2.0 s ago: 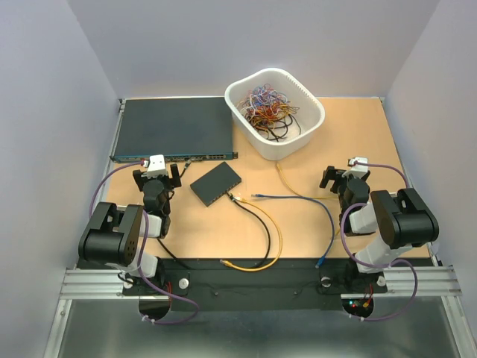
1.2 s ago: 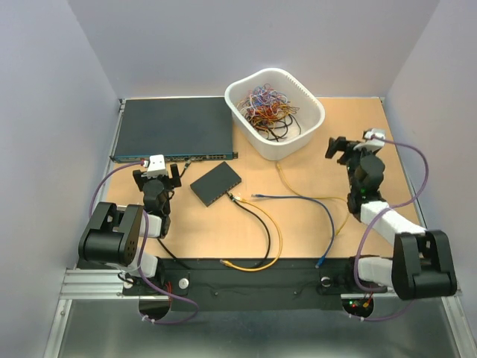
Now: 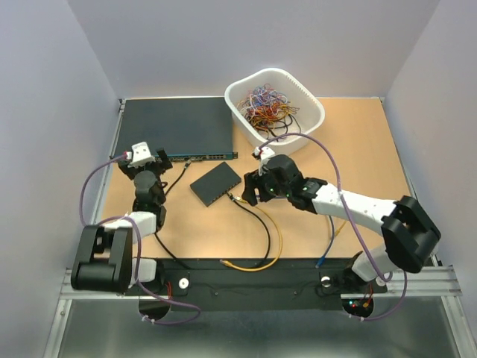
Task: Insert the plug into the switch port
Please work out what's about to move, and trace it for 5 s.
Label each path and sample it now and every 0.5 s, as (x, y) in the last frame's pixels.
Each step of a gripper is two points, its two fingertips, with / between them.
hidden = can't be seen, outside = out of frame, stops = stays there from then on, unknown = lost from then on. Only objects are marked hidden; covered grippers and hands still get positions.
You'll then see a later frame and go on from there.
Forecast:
robot's left gripper: (133, 156)/(157, 148) (140, 150)/(160, 141) (139, 152)/(159, 143) (139, 152)/(158, 143) (140, 153)/(159, 144) (160, 143)/(170, 137) (217, 169)/(224, 165) (227, 178)/(232, 174) (230, 178)/(233, 176) (233, 180)/(234, 180) (231, 182)/(231, 181)
robot's right gripper: (243, 194)/(258, 186) (234, 192)/(242, 188) (228, 197)/(235, 194) (228, 198)/(233, 195) (225, 198)/(227, 197) (227, 192)/(229, 191) (229, 192)/(231, 190) (233, 185)/(235, 184) (233, 184)/(235, 183) (233, 189)/(236, 187) (236, 187)/(247, 181)

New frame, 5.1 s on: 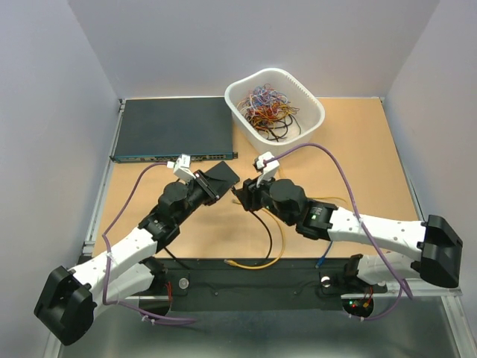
robot's left gripper: (230, 182)/(231, 181) (230, 181)/(231, 181) (229, 182)/(230, 182) (229, 182)/(230, 182) (229, 182)/(230, 182) (228, 183)/(230, 182) (200, 179)/(210, 173) (188, 176)/(197, 169) (188, 175)/(197, 169) (192, 175)/(200, 169) (195, 175)/(203, 171)
robot's right gripper: (235, 190)/(245, 184) (233, 193)/(239, 190) (231, 191)/(237, 188) (230, 191)/(235, 187) (232, 190)/(234, 188) (231, 191)/(233, 190) (236, 199)/(237, 198) (234, 209)/(236, 208) (228, 210)/(230, 209) (221, 208)/(223, 207) (224, 207)/(225, 206)

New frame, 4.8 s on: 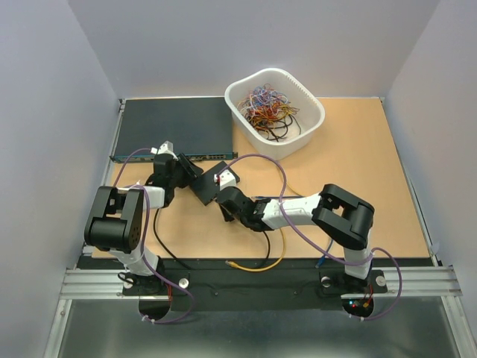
robot's left gripper: (194, 175)/(202, 170) (200, 177)/(208, 173) (201, 177)/(209, 173) (202, 177)/(210, 173) (202, 177)/(210, 173) (202, 177)/(209, 172) (202, 176)/(209, 172) (202, 176)/(210, 171) (204, 175)/(212, 171) (207, 177)/(215, 173) (210, 178)/(217, 175)

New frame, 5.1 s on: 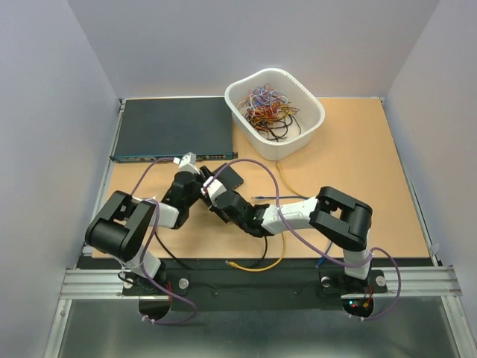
robot's left gripper: (218, 184)/(225, 181) (223, 189)/(230, 186) (213, 183)/(220, 179) (199, 168)/(206, 163) (200, 174)/(207, 170) (201, 175)/(209, 171) (204, 175)/(211, 171) (214, 171)/(220, 168) (230, 184)/(236, 181) (220, 172)/(227, 169) (200, 160)/(208, 156)
robot's right gripper: (218, 203)/(219, 202) (223, 198)/(223, 198) (231, 200)/(242, 193) (226, 205)/(239, 196) (219, 210)/(230, 200) (224, 207)/(225, 206) (226, 205)/(227, 204) (222, 203)/(222, 203) (214, 216)/(225, 206) (225, 207)/(243, 195) (260, 194)/(284, 187)

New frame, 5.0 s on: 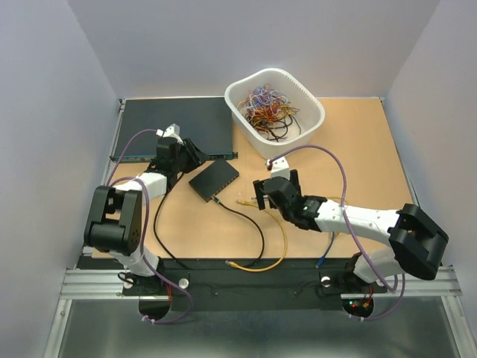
small black network switch: (214, 180) (218, 181) (223, 183) stops
blue network cable: (319, 204) (319, 204) (319, 205) (317, 206) (328, 210) (322, 213) (319, 214) (313, 214) (309, 215) (308, 216) (302, 217)
robot's left gripper: (200, 160)/(207, 156) (204, 166)/(211, 162) (216, 170)/(223, 167) (217, 170)/(224, 167) (227, 163)/(234, 162) (253, 177)/(261, 176) (260, 183)/(267, 182) (263, 182)/(268, 183) (260, 180)/(265, 182) (260, 180)/(261, 181) (249, 177)/(250, 177)
robot's right gripper: (260, 194)/(284, 187) (266, 203)/(288, 196) (262, 199)/(285, 192) (257, 193)/(269, 188) (269, 198)/(271, 197) (266, 193)/(267, 192) (264, 195)/(265, 194) (257, 197)/(258, 196) (257, 195)/(257, 195) (256, 198)/(258, 192) (260, 188)/(268, 180)

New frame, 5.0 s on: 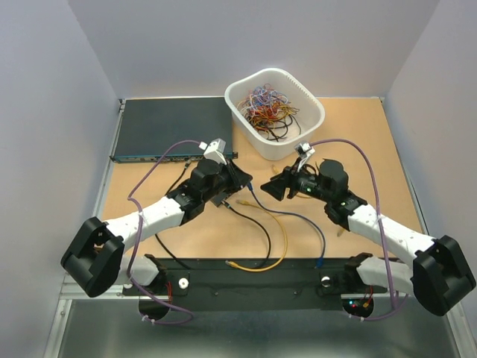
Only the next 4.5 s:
robot's right gripper: (260, 188)/(268, 180) (246, 197)/(254, 190) (247, 195)/(254, 190) (245, 194)/(251, 190) (246, 193)/(247, 192) (247, 191)/(249, 189) stops

